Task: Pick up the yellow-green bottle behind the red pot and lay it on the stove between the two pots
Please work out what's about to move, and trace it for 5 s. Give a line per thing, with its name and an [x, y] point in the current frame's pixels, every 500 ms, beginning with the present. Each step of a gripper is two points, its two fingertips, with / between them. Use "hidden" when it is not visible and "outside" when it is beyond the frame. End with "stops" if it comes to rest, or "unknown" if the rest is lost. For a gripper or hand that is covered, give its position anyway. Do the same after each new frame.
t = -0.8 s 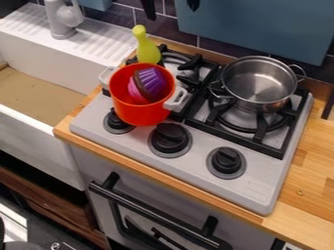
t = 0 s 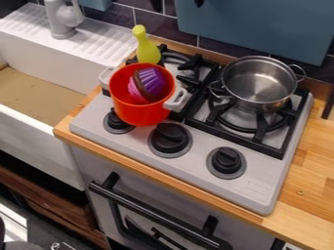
yellow-green bottle: [149, 56] [149, 56] [149, 56] [149, 56] [149, 56] [149, 56] [155, 52] [169, 44] [184, 35] [202, 39] [203, 47]
black robot gripper: [159, 12]/[199, 7] [144, 12]/[184, 13] [132, 8]/[170, 12] [123, 18]/[160, 23] [118, 34]/[156, 38] [124, 35]/[150, 39] [136, 31]/[151, 33] [152, 21]/[166, 22] [168, 10]/[182, 11] [180, 17]/[197, 18] [177, 37]/[193, 38]

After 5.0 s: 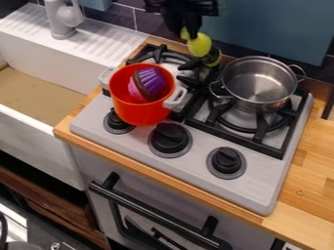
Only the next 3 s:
yellow-green bottle: [203, 47] [200, 53] [200, 63] [201, 66] stops
black robot gripper: [177, 37]/[193, 38] [171, 50]/[187, 53] [172, 69]/[188, 73] [167, 66]/[187, 68] [161, 52]/[192, 53] [157, 37]/[198, 38] [158, 22]/[200, 26]

